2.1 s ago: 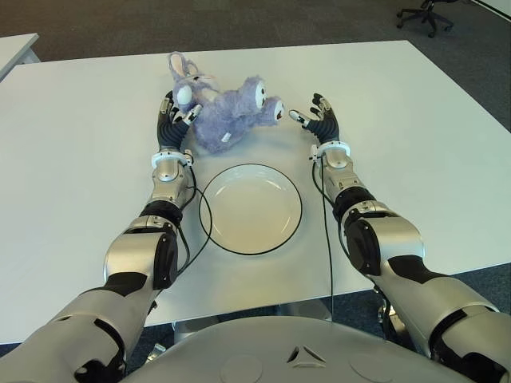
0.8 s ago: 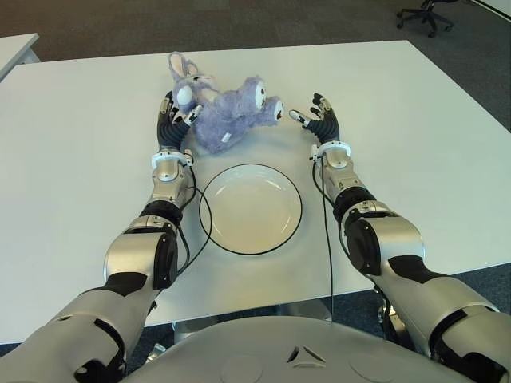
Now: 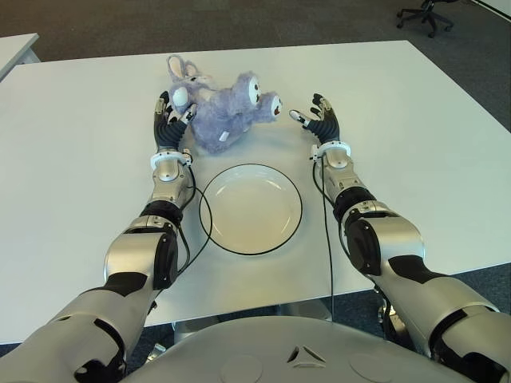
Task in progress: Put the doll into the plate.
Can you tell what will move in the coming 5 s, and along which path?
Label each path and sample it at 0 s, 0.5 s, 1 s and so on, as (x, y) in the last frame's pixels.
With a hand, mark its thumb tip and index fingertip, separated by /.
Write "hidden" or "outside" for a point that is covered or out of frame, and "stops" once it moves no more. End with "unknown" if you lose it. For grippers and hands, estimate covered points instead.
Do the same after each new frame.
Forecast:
left robot hand: (194, 105)/(165, 93) (188, 103)/(158, 93) (184, 98)/(157, 95) (184, 96)/(158, 93) (188, 96)/(161, 93) (191, 96)/(164, 94) (196, 97)/(168, 95) (199, 100)/(171, 95) (196, 102)/(171, 96) (191, 104)/(170, 97) (185, 106)/(165, 99)

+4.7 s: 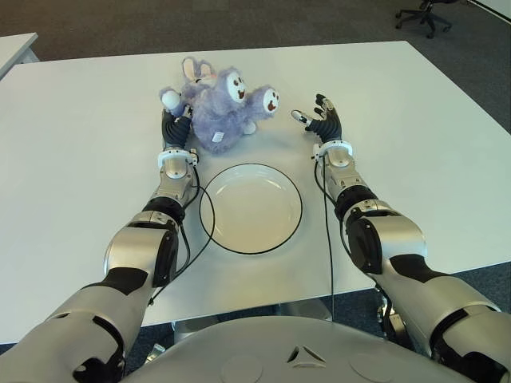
purple plush rabbit: (219, 107) (210, 105) (200, 104) (200, 104) (199, 103) (200, 103) (198, 104) (192, 101) (191, 96) (191, 89) (191, 84)
left robot hand: (189, 105)/(169, 97) (182, 107)/(163, 101) (176, 108)/(158, 102) (176, 108)/(158, 102) (174, 108)/(157, 102) (174, 108)/(156, 102) (173, 107)/(155, 102) (166, 104)/(150, 98) (163, 96)/(147, 90) (163, 88)/(145, 81) (162, 82)/(144, 75)

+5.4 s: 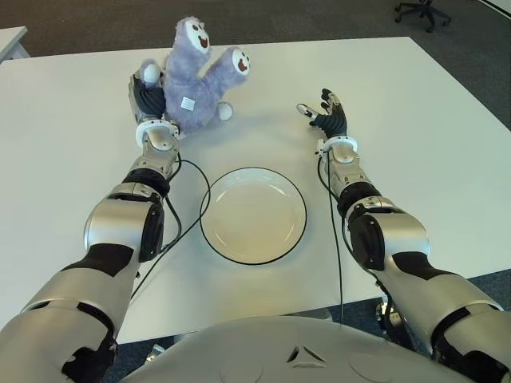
purple plush rabbit: (194, 80) (195, 73) (197, 67) (196, 64) (197, 57) (200, 48) (205, 42) (210, 37) (215, 41) (220, 43) (226, 50)
left robot hand: (163, 74)/(143, 68) (162, 67)/(141, 58) (161, 59)/(140, 48) (161, 54)/(138, 42) (161, 48)/(139, 33) (163, 37)/(141, 21) (166, 29)/(145, 11) (169, 23)/(149, 2) (173, 25)/(155, 3) (176, 28)/(164, 2) (180, 33)/(171, 4)

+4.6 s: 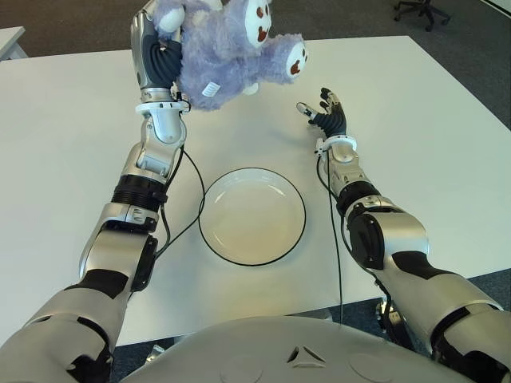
purple plush rabbit: (221, 44) (227, 52) (228, 61) (230, 69) (236, 77) (243, 88) (249, 95) (254, 105) (259, 114) (262, 120) (264, 123)
left robot hand: (177, 29)/(165, 2) (180, 34)/(172, 4) (183, 43)/(178, 10) (185, 51)/(182, 15) (190, 58)/(189, 23) (196, 66)/(204, 35) (199, 73)/(213, 42) (206, 82)/(221, 52) (212, 90)/(229, 62) (216, 97)/(234, 69) (218, 100)/(236, 73)

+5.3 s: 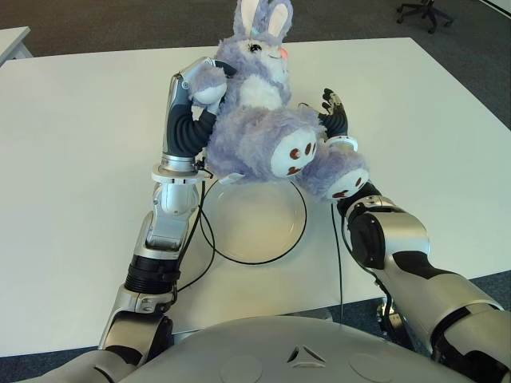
purple plush rabbit: (264, 122) (261, 119) (260, 118) (259, 116) (258, 117) (258, 119) (258, 120) (257, 124) (256, 128) (255, 132) (255, 135)
left robot hand: (217, 99)/(235, 72) (214, 97)/(232, 71) (213, 98)/(230, 72) (213, 98)/(229, 73) (214, 99)/(229, 74) (214, 100)/(230, 76) (215, 101)/(230, 78) (215, 104)/(230, 81) (215, 107)/(230, 85) (216, 110)/(230, 89) (216, 113)/(231, 93)

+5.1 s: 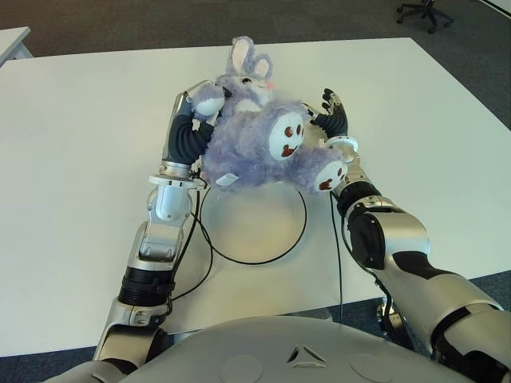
purple plush rabbit: (255, 136) (257, 140) (259, 144) (260, 148) (260, 152) (260, 155) (259, 158) stops
left robot hand: (216, 113)/(231, 94) (217, 117)/(233, 98) (219, 120)/(236, 102) (221, 124)/(238, 105) (222, 126)/(239, 109) (222, 129)/(240, 112) (223, 132)/(241, 116) stops

